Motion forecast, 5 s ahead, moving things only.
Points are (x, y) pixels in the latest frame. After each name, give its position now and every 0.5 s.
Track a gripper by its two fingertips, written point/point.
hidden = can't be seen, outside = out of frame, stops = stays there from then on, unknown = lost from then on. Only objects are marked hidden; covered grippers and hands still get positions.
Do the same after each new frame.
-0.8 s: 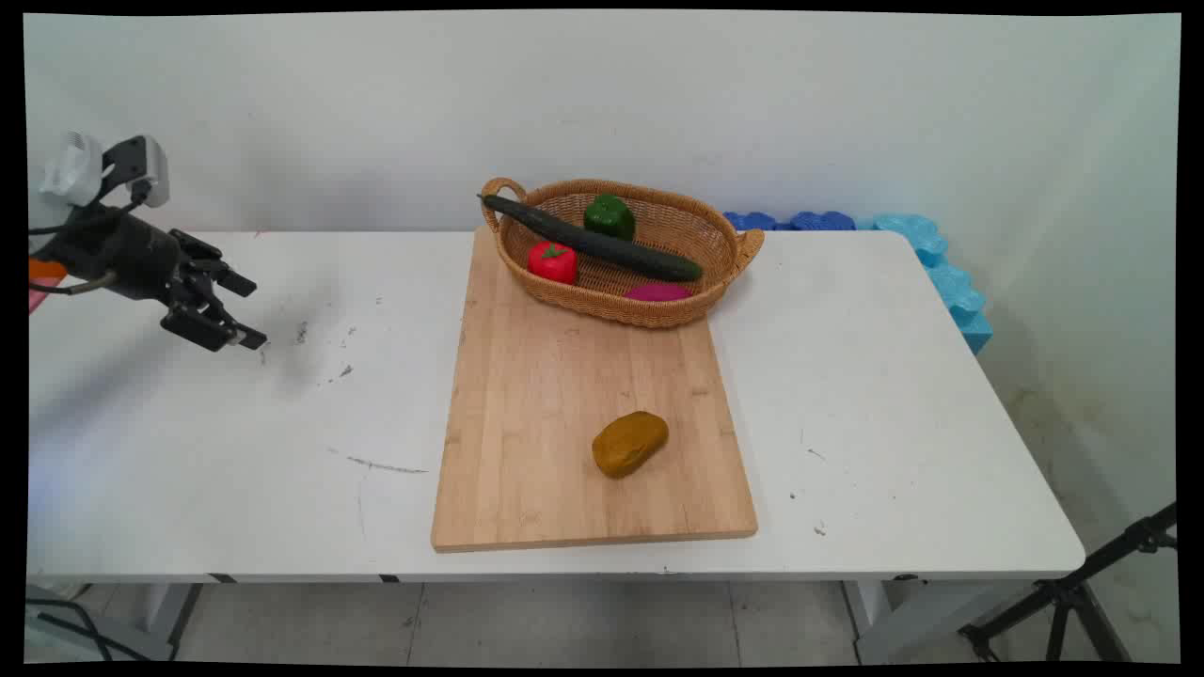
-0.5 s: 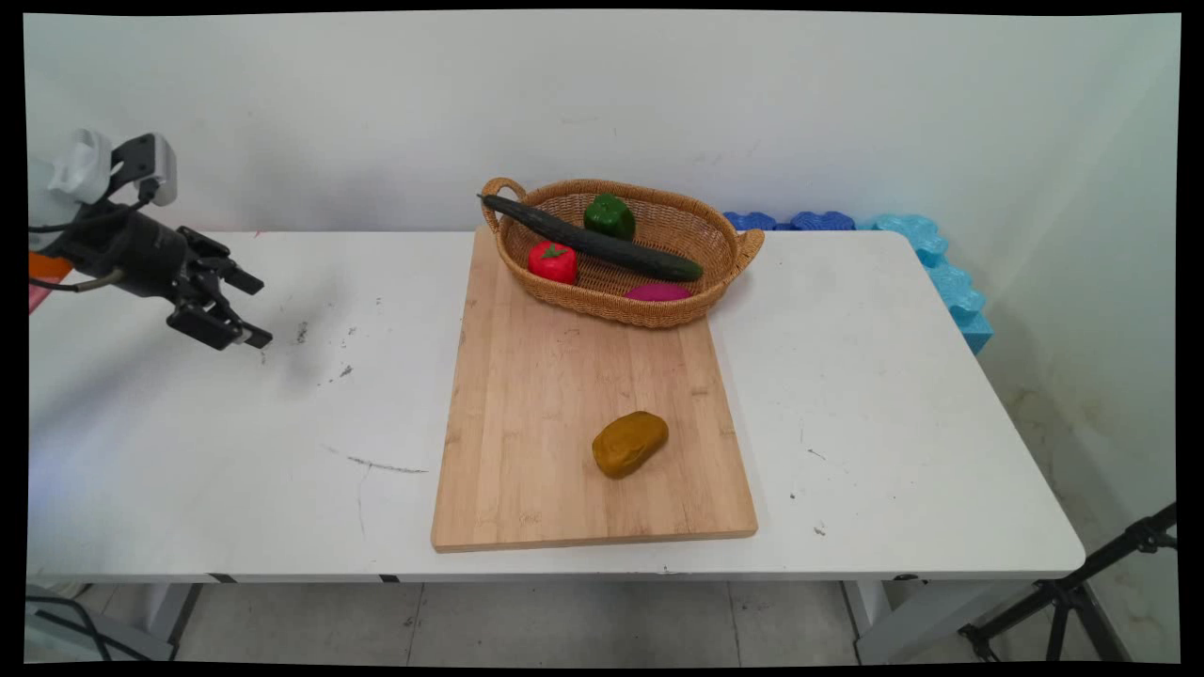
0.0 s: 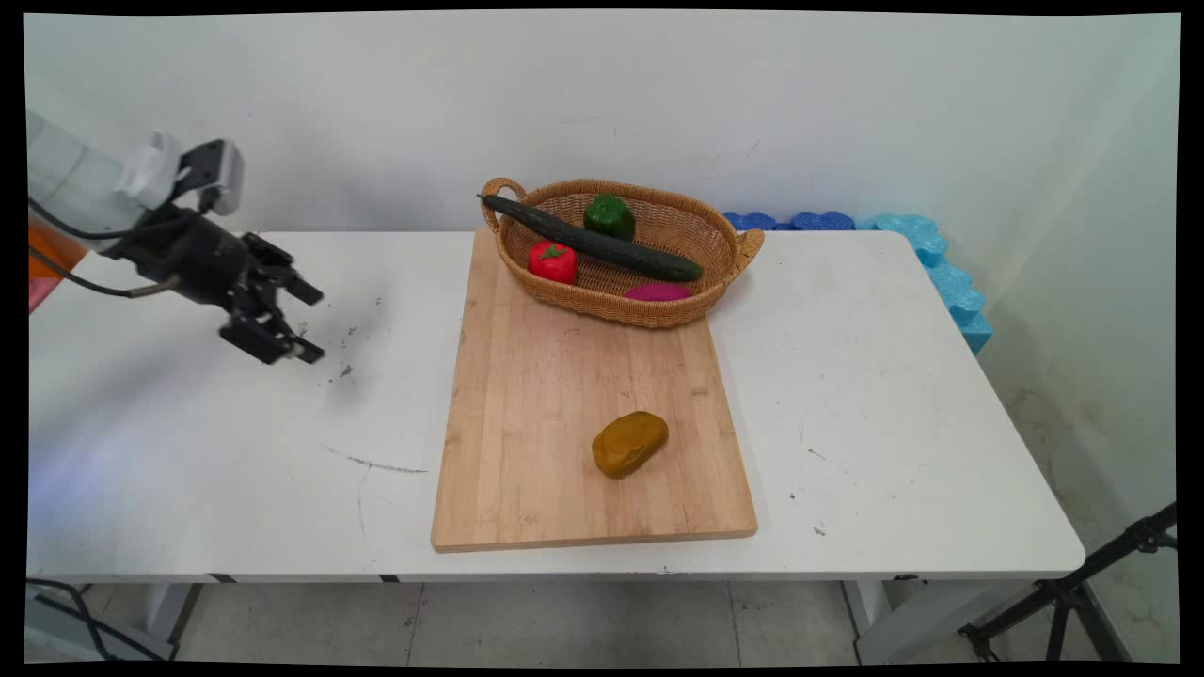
brown potato: (630, 444) (630, 444) (630, 444) (630, 444) (630, 444) (629, 445) (629, 445) (630, 437) (637, 395) (643, 343) (648, 290)
robot gripper: (320, 355)/(318, 299) (404, 389)/(399, 331) (487, 420)/(477, 362) (559, 440)/(540, 385) (623, 458)/(596, 405) (637, 462)/(608, 412) (651, 467)/(620, 419) (663, 462)/(632, 417) (667, 421)/(639, 374) (671, 369)/(642, 324) (674, 315)/(646, 272)

